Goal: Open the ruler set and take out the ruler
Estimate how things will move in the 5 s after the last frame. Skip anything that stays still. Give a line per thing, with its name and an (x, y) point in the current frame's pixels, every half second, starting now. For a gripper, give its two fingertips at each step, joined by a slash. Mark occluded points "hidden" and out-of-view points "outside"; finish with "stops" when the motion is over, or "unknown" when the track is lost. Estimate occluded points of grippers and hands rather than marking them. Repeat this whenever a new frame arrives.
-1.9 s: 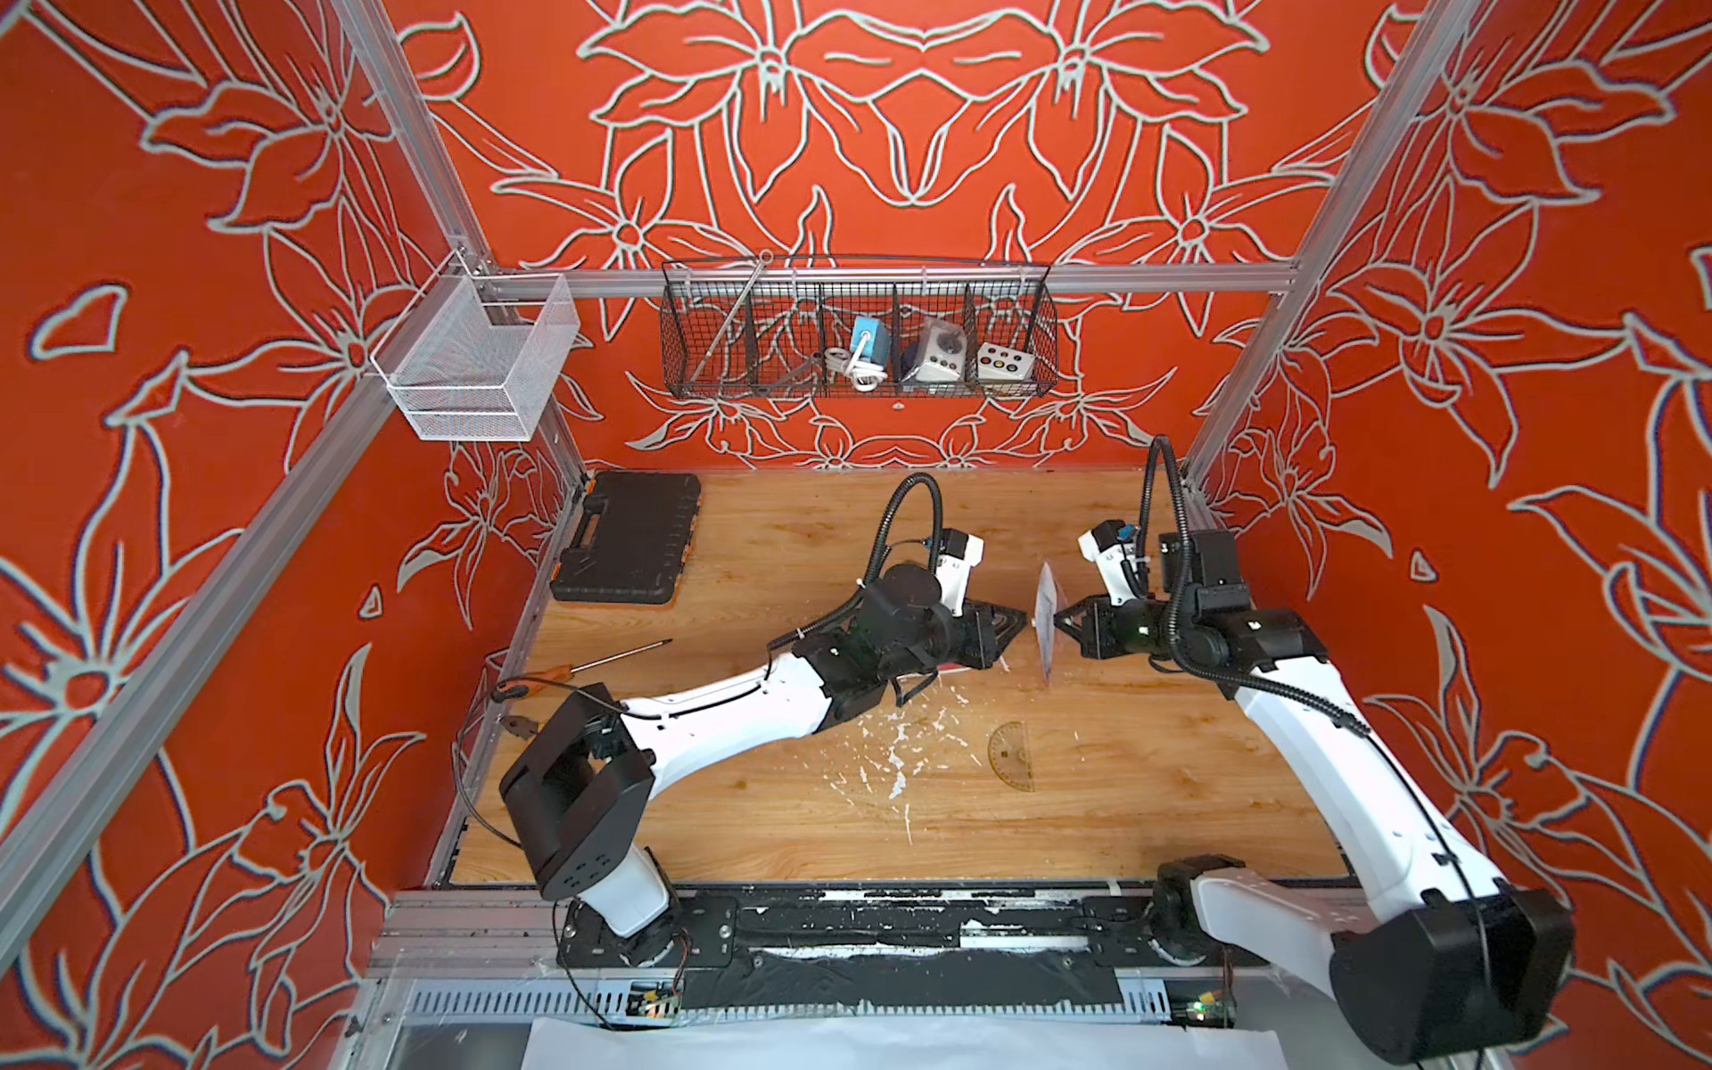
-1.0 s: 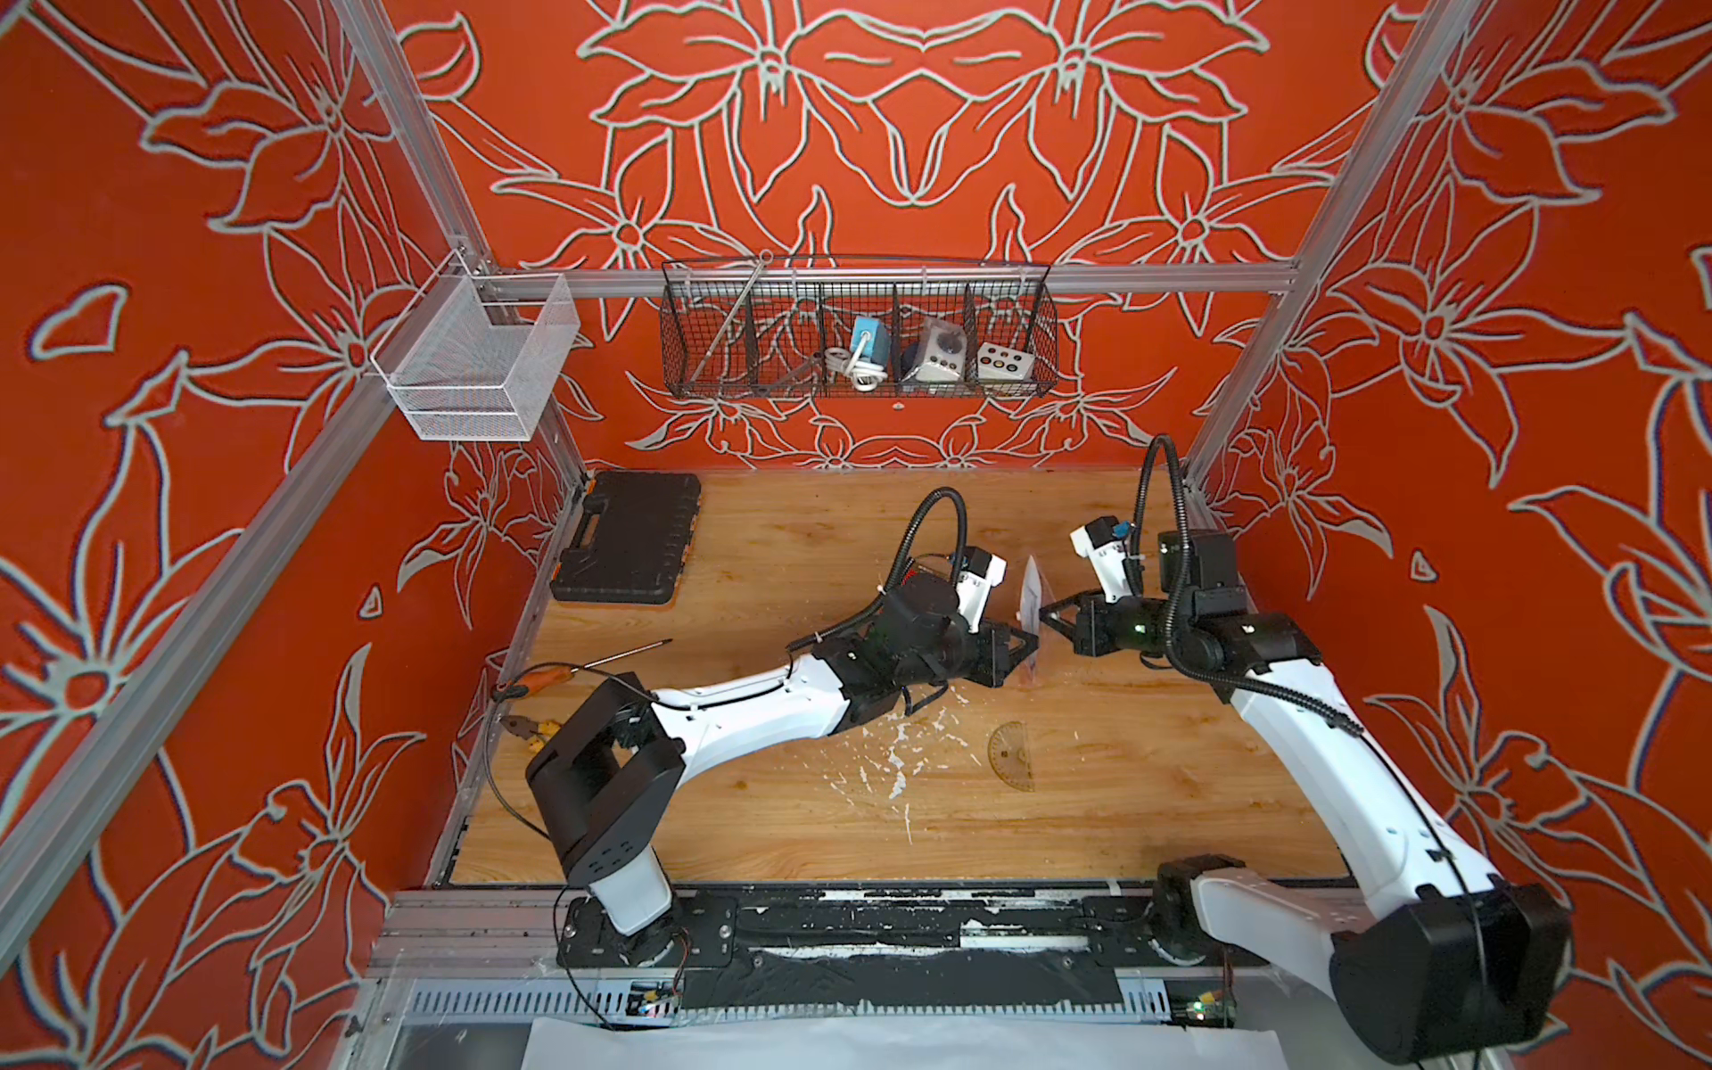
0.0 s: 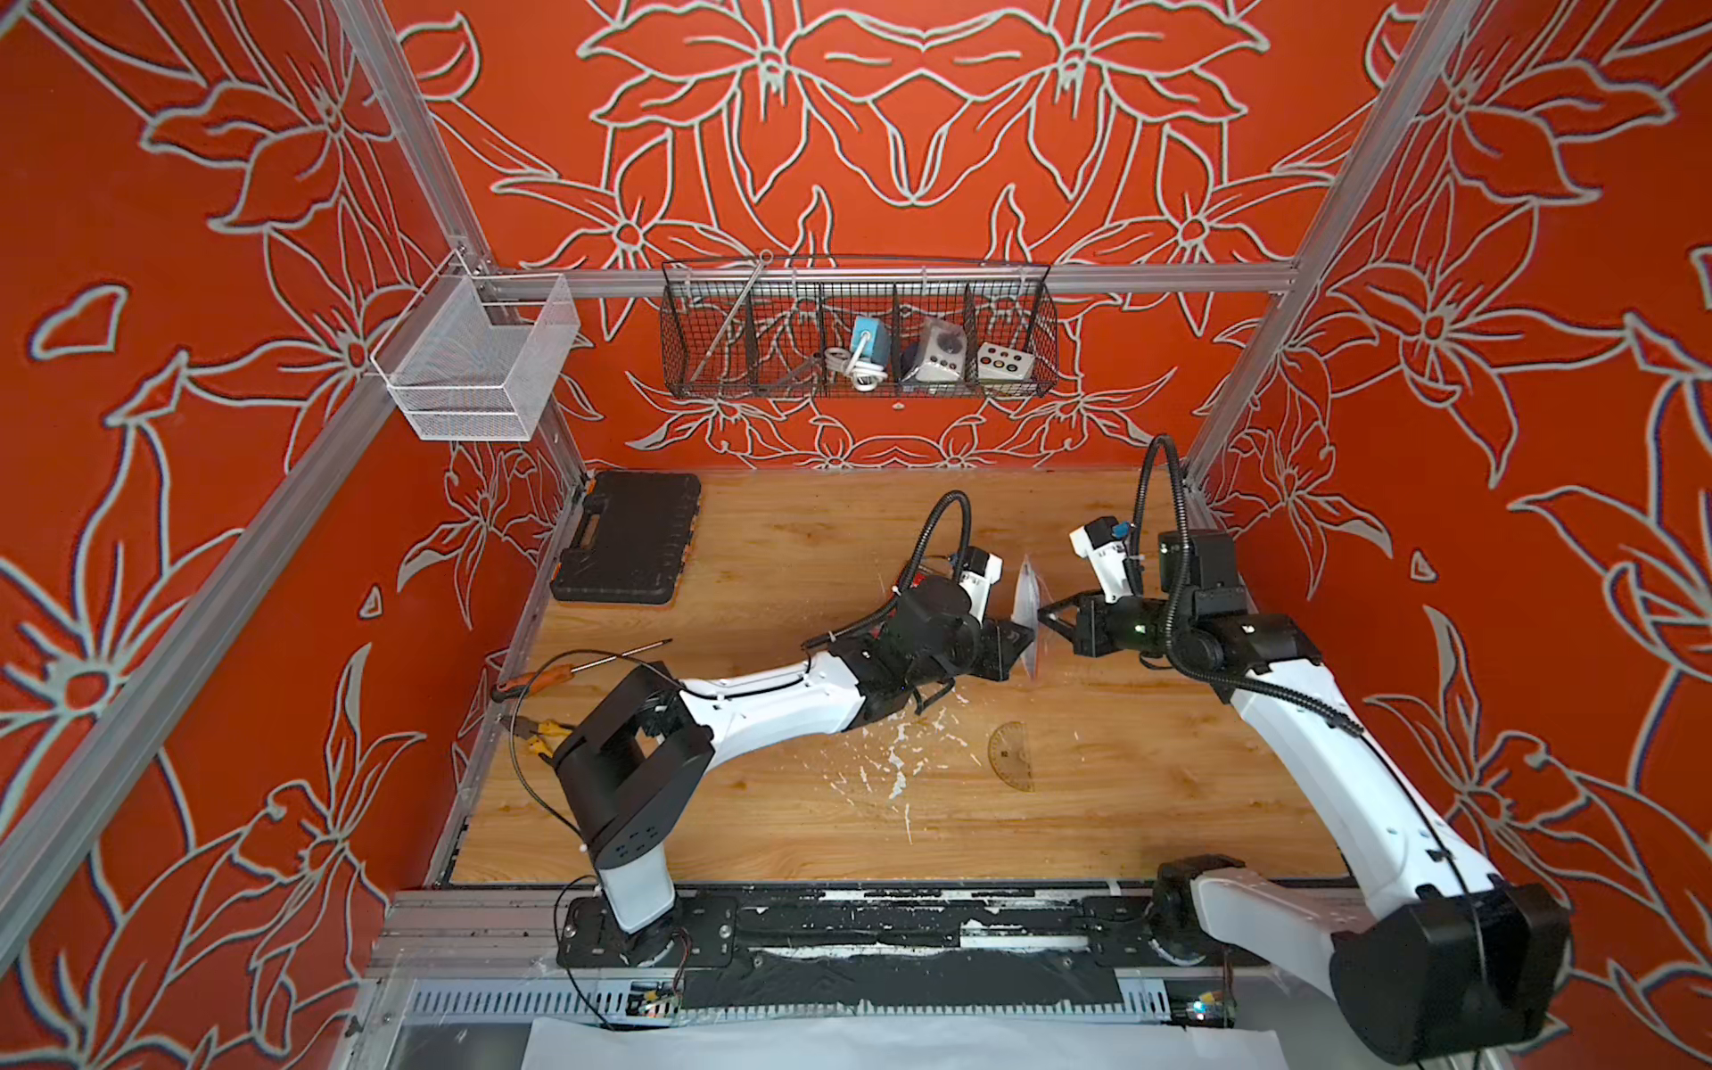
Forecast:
clear triangle ruler: hidden hidden hidden (1038, 642) (1019, 636) (988, 628) (960, 709) (951, 750) stops
robot's left gripper: (1026, 634)/(1032, 635) (1028, 634)/(1037, 635) (1038, 636)/(1042, 637) (1038, 639)/(1039, 639) (1019, 616)/(1019, 616) (973, 596)/(974, 596) (952, 697)/(952, 697) (939, 738)/(939, 739) (939, 738)/(941, 738) (939, 727)/(950, 729) (960, 626)/(974, 630)

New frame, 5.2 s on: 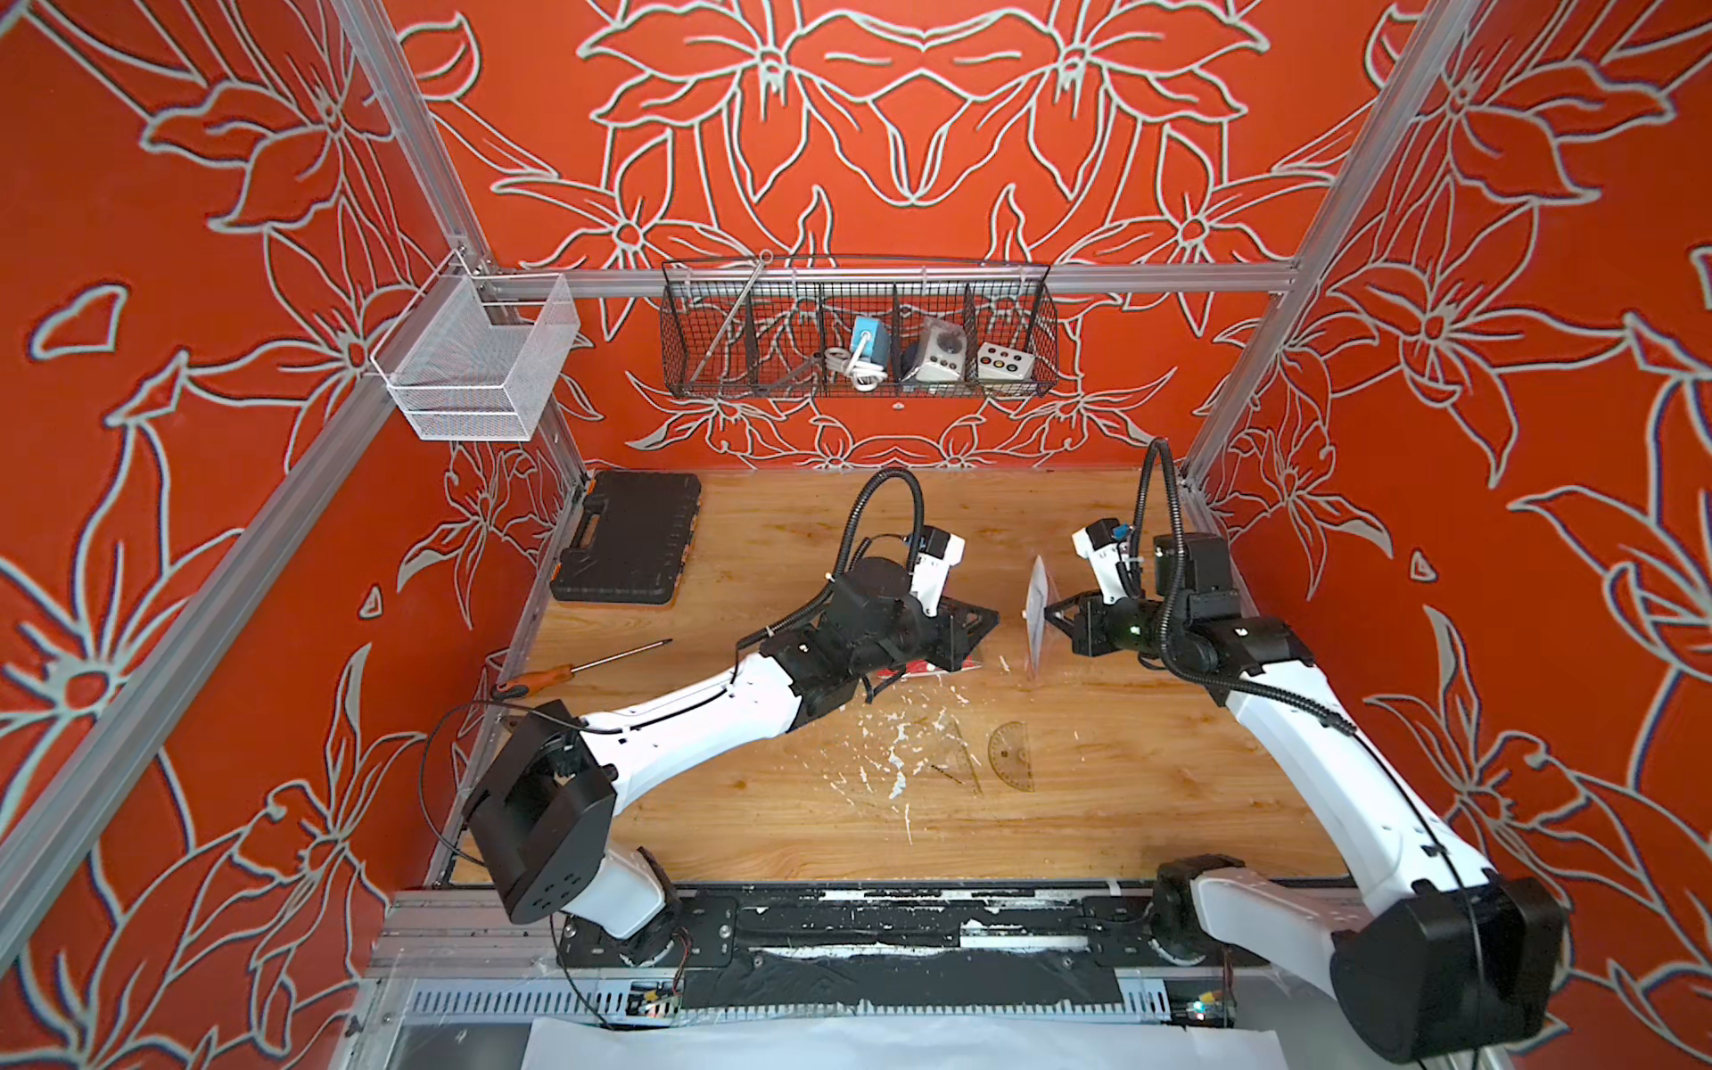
robot's left gripper: (989, 614)/(996, 616) (1022, 620)/(1026, 621) (1020, 619)/(1024, 620) (1014, 616)/(1026, 619) (1007, 622)/(1016, 624) (1006, 619)/(1014, 622) (1017, 607)/(1027, 610) (1020, 608)/(1030, 611) (1018, 619)/(1025, 622) stops

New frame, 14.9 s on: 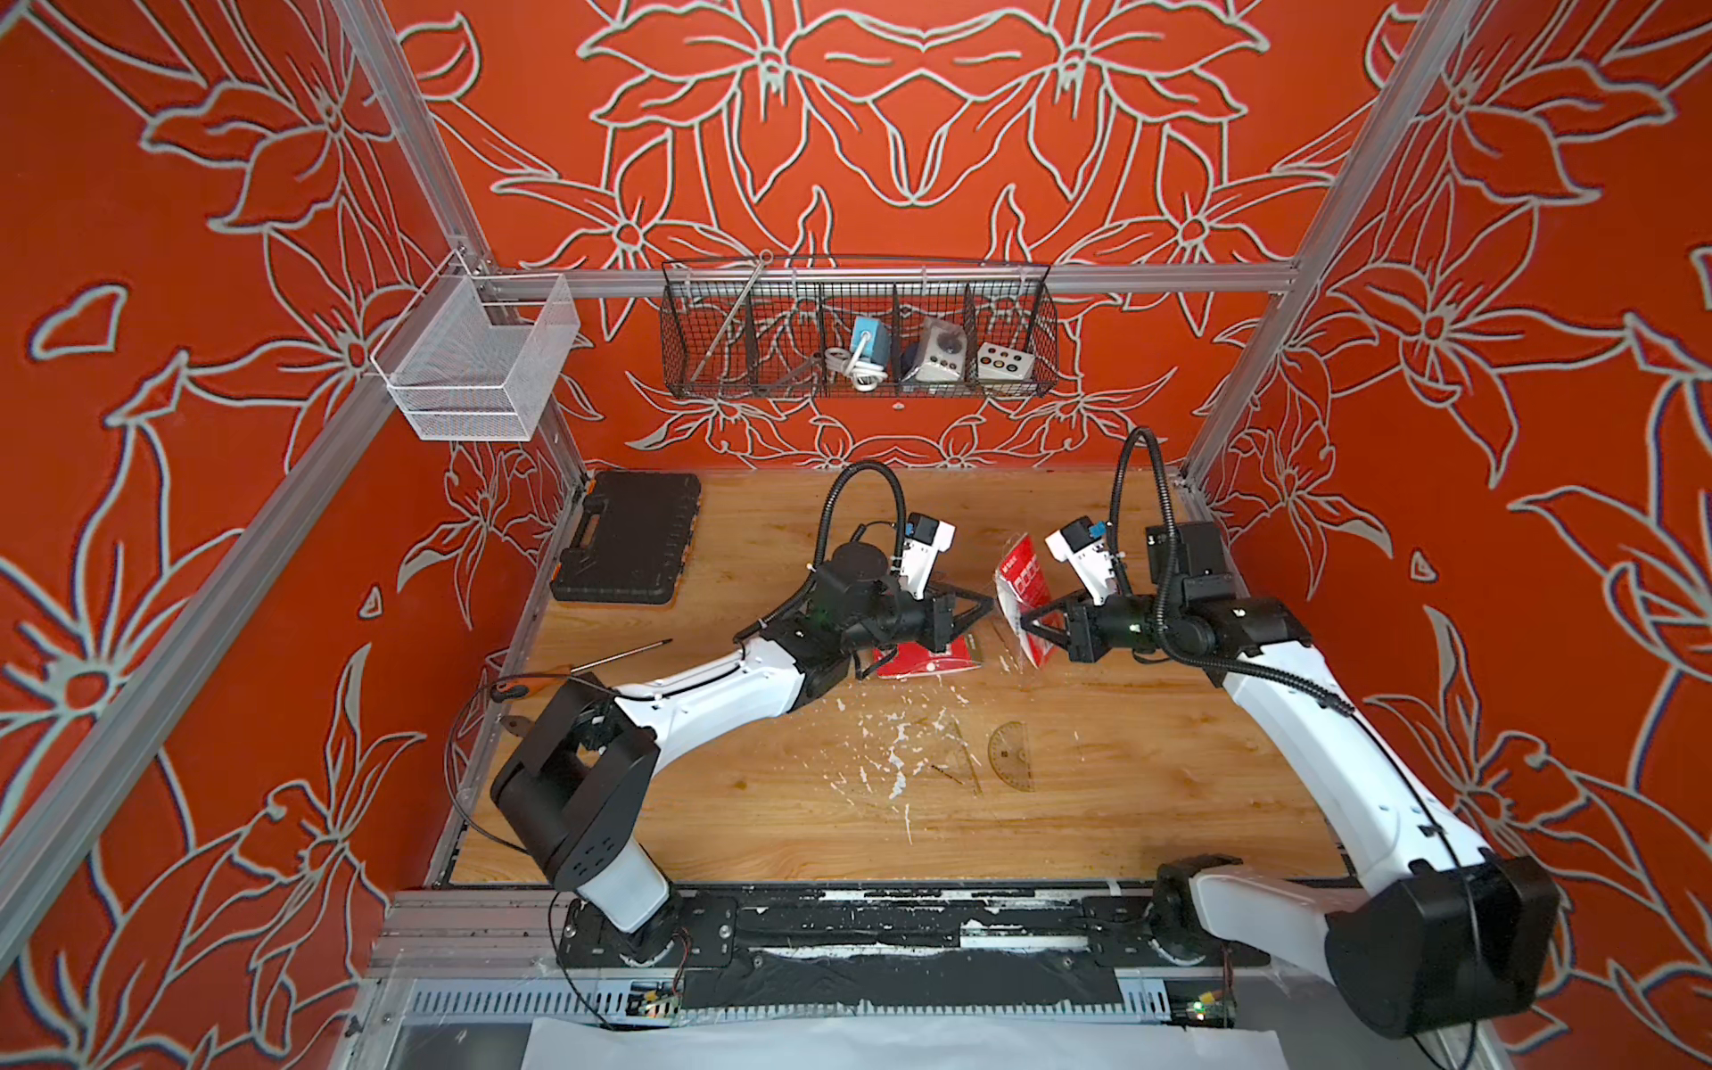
clear triangle ruler: (998, 629) (954, 681) (910, 733) (898, 750) stops
robot's left gripper: (990, 603)/(991, 603) (960, 645)/(960, 645) (896, 720)/(897, 720) (888, 745)/(888, 745) (873, 732)/(882, 731) (874, 649)/(888, 650) (957, 588)/(972, 593) (1008, 606)/(1015, 609) stops

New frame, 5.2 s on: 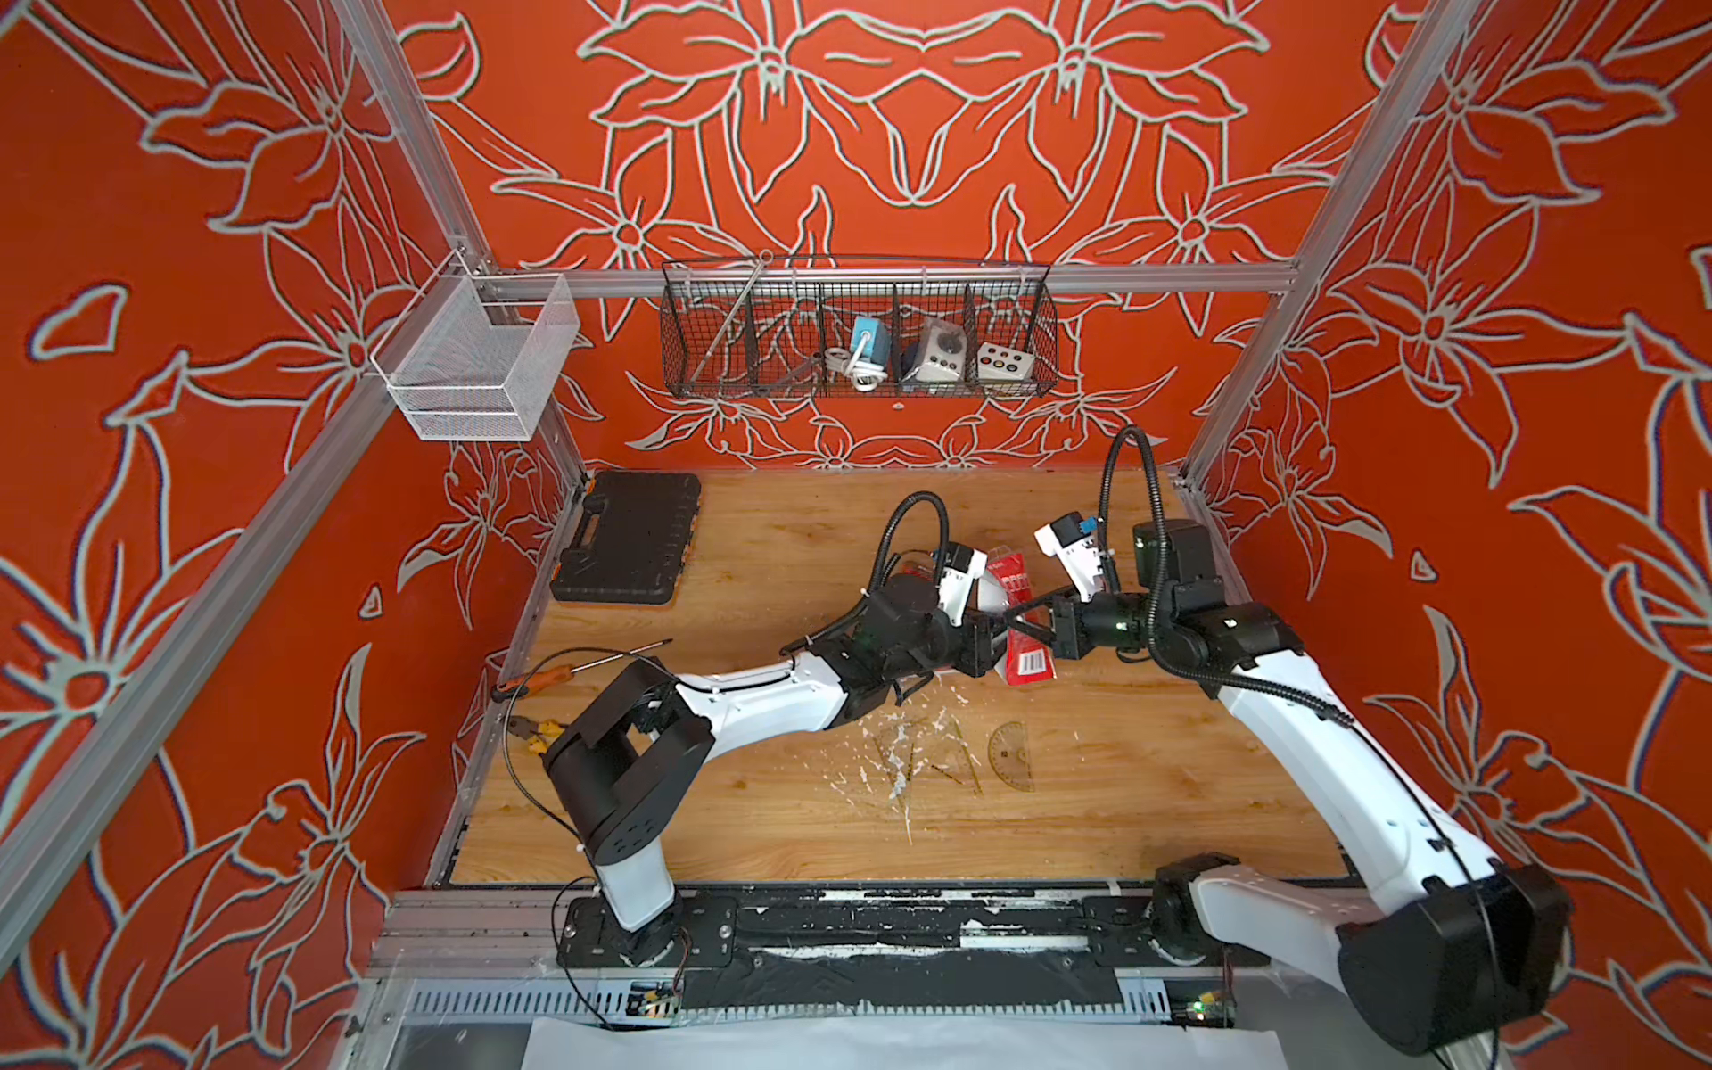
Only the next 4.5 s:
robot's left gripper: (1008, 624)/(1022, 628) (1000, 617)/(1016, 624) (985, 620)/(1003, 628) (982, 614)/(1002, 623) (1006, 615)/(1020, 622) (1017, 615)/(1026, 620) (1022, 615)/(1028, 618) (1024, 611)/(1032, 615) (1029, 602)/(1033, 604) (1036, 603)/(1036, 603)

